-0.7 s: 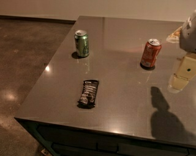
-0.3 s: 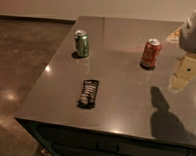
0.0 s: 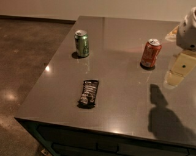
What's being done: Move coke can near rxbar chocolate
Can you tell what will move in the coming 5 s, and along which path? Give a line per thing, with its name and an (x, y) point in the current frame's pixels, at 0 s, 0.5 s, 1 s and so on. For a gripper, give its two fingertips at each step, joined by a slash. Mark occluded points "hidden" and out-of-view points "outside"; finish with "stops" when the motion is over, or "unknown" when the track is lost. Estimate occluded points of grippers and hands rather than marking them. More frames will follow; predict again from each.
red coke can: (151, 53) (151, 53) (151, 53) (151, 53) (151, 53) (151, 53) (151, 53) (150, 53) (149, 52) (146, 51) (135, 54)
robot gripper: (168, 87)/(166, 38) (156, 77)/(163, 35) (148, 68)/(162, 32) (148, 58)/(166, 33) (148, 54)/(166, 34) (146, 54)/(164, 36) (145, 53)/(162, 37) (144, 52)/(157, 39) (143, 51)/(153, 41) (140, 50)/(148, 41) (130, 55)/(137, 44)

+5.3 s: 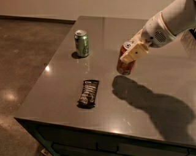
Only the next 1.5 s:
red coke can: (127, 58) (116, 66) (112, 72) (111, 75)
robot gripper: (122, 59)/(127, 46) (111, 68)/(115, 53) (107, 75)/(110, 58) (106, 78)/(109, 62)

